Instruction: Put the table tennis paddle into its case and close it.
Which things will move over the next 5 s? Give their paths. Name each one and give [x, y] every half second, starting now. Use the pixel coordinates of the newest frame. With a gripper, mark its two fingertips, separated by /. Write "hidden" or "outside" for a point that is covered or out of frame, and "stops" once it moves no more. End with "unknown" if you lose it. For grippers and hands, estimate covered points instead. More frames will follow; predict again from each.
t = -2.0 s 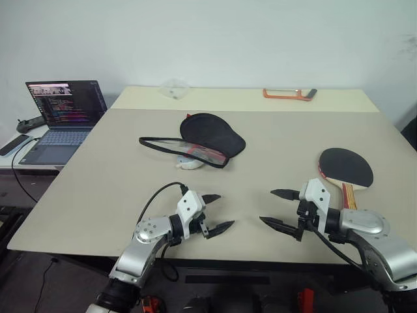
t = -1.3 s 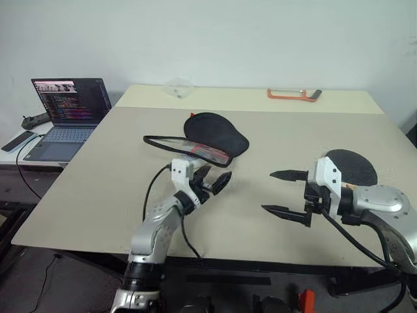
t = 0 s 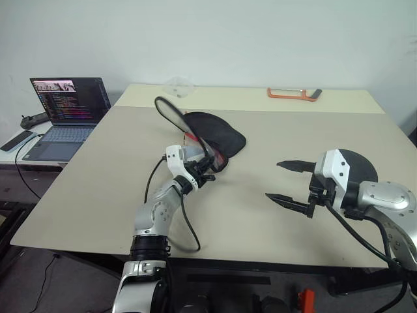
black and red paddle case: [206, 134] [208, 139] [216, 148] [215, 158] [208, 162] [205, 163] [197, 164] [193, 164] [189, 162] [204, 155] [230, 152]
table tennis paddle: [350, 174] [348, 173] [346, 172] [345, 171] [345, 171] [344, 170] [336, 168] [334, 167] [332, 166] [333, 166] [329, 164]
blue and white plush zipper charm: [193, 156] [191, 158] [189, 160] [188, 160] [188, 161] [185, 161] [178, 162] [175, 161] [172, 160] [178, 156] [190, 146]
left gripper: [212, 157]/[214, 159] [214, 164]/[216, 166] [207, 167]/[209, 169] [193, 164]/[194, 166] [174, 168]/[178, 171] [149, 159]/[165, 170] [159, 145]/[171, 167] [181, 152]/[190, 175] [189, 158]/[196, 185] [202, 162]/[208, 188] [218, 166]/[221, 193]
right gripper: [276, 164]/[265, 194] [279, 164]/[268, 193] [280, 164]/[269, 194] [277, 166]/[265, 195] [267, 159]/[253, 184] [258, 151]/[239, 163] [254, 156]/[236, 165] [242, 159]/[230, 168] [237, 161]/[235, 166] [251, 153]/[249, 156] [273, 156]/[272, 159]

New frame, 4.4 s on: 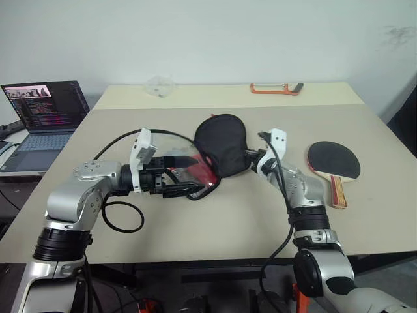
black and red paddle case: [199, 156] [225, 153] [231, 157] stops
table tennis paddle: [334, 167] [330, 165] [328, 164] [328, 164] [330, 165] [330, 165] [327, 163] [317, 156] [270, 149] [256, 148] [261, 150]
blue and white plush zipper charm: [176, 158] [187, 148] stops
left gripper: [199, 161]/[205, 186] [215, 165]/[218, 192] [220, 168]/[222, 195] [221, 169]/[224, 197] [232, 167]/[237, 197] [238, 165]/[241, 197] [238, 164]/[240, 196] [235, 163]/[236, 194] [205, 156]/[211, 184] [194, 153]/[202, 179] [192, 152]/[202, 178]
right gripper: [247, 152]/[245, 155] [269, 155]/[267, 158] [275, 162]/[273, 165] [279, 166]/[278, 169] [314, 160]/[301, 169] [333, 167]/[315, 175] [332, 173]/[320, 178] [322, 171]/[316, 174] [277, 166]/[271, 169] [262, 165]/[256, 167] [267, 164]/[258, 167]

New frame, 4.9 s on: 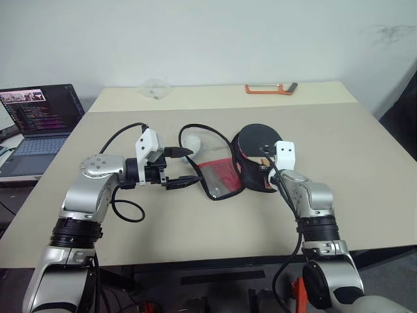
black and red paddle case: [231, 160] [231, 160] [235, 160] [242, 158] [259, 158] [264, 157] [262, 157] [257, 156] [244, 159] [228, 178] [228, 202]
table tennis paddle: [261, 149] [260, 151] [264, 152] [270, 153] [269, 153] [268, 152] [265, 152] [259, 151] [246, 155] [231, 172] [230, 191]
blue and white plush zipper charm: [190, 148] [190, 148] [194, 147] [200, 145] [200, 144] [198, 144] [195, 143] [190, 145] [184, 147] [184, 147] [188, 147]
left gripper: [194, 152]/[203, 178] [188, 153]/[199, 178] [192, 159]/[199, 174] [213, 161]/[213, 164] [248, 148]/[248, 150] [241, 151]/[241, 153] [222, 153]/[222, 156] [216, 154]/[216, 157] [208, 178]/[208, 180] [201, 217]/[201, 220] [202, 230]/[201, 233]
right gripper: [267, 166]/[259, 168] [270, 157]/[254, 166] [276, 156]/[259, 173] [285, 162]/[271, 185] [308, 160]/[290, 176] [307, 153]/[286, 167] [293, 151]/[274, 166] [279, 159]/[268, 168] [256, 170]/[254, 172] [235, 189]/[233, 191] [237, 213]/[236, 216]

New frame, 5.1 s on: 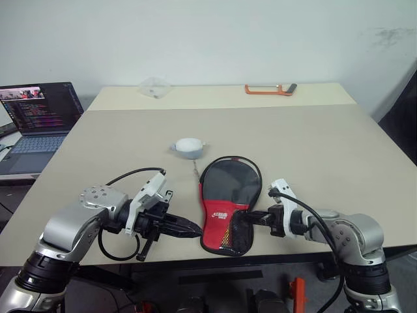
black and red paddle case: [230, 203] [240, 203] [243, 203] [240, 205] [241, 205] [241, 205] [240, 205] stops
table tennis paddle: [231, 192] [240, 192] [242, 192] [239, 194] stops
blue and white plush zipper charm: [188, 148] [192, 152] [192, 153] [192, 153] [193, 153] [193, 153] [193, 153] [198, 153] [196, 155] [195, 156] [214, 149]
left gripper: [203, 231]/[202, 234] [205, 234]/[204, 237] [207, 235]/[206, 238] [209, 224]/[208, 227] [193, 179]/[201, 188] [175, 137]/[195, 149] [177, 140]/[196, 149] [194, 149]/[207, 156] [194, 153]/[202, 157] [194, 156]/[197, 159] [216, 147]/[220, 150]
right gripper: [240, 215]/[238, 217] [255, 212]/[253, 215] [257, 211]/[256, 214] [278, 185]/[263, 198] [248, 179]/[232, 194] [237, 184]/[222, 200] [235, 188]/[220, 199] [235, 188]/[220, 200] [234, 191]/[219, 201] [233, 193]/[218, 203] [230, 197]/[218, 207]

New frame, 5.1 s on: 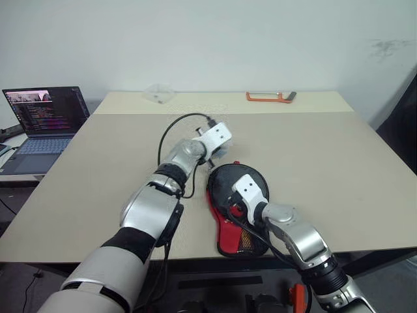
blue and white plush zipper charm: [219, 147] hidden hidden hidden [284, 181] [286, 179] [288, 176] [291, 173] stops
left gripper: [222, 145]/[225, 147] [246, 143]/[248, 145] [276, 158]/[278, 160] [290, 169]/[292, 171] [288, 181]/[290, 184] [277, 184]/[280, 190] [263, 188]/[264, 193] [249, 192]/[249, 195] [249, 201]/[249, 204] [250, 205]/[250, 208] [248, 206]/[248, 208]
right gripper: [229, 198]/[218, 208] [230, 202]/[218, 213] [231, 203]/[218, 215] [231, 203]/[218, 215] [230, 204]/[218, 215] [241, 196]/[227, 208] [260, 182]/[243, 197] [279, 168]/[259, 185] [290, 163]/[272, 178] [289, 164]/[275, 178] [289, 168]/[283, 177]

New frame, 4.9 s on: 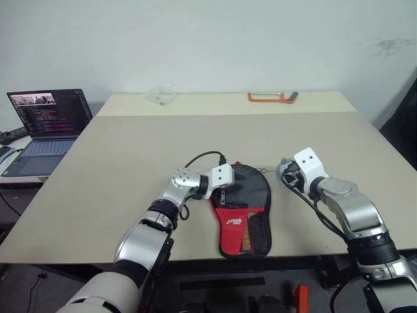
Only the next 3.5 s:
black and red paddle case: [241, 209] [243, 210] [252, 213] [257, 215] [259, 216] [260, 217] [258, 216] [252, 212]
table tennis paddle: [242, 198] [244, 199] [253, 202] [258, 203] [260, 205] [261, 205] [259, 204] [253, 201]
blue and white plush zipper charm: [290, 171] [298, 177] [296, 230] [306, 273] [297, 298] [293, 306] hidden [272, 286]
left gripper: [248, 205]/[248, 207] [249, 209]/[248, 211] [257, 211]/[257, 214] [266, 213]/[265, 216] [270, 215]/[270, 217] [272, 215]/[271, 218] [269, 214]/[268, 217] [261, 197]/[261, 199]
right gripper: [287, 168]/[281, 176] [296, 171]/[291, 179] [296, 228]/[292, 235] [304, 272]/[300, 277] [298, 302]/[294, 304] [298, 311]/[294, 312] [304, 265]/[297, 288] [301, 197]/[290, 216]

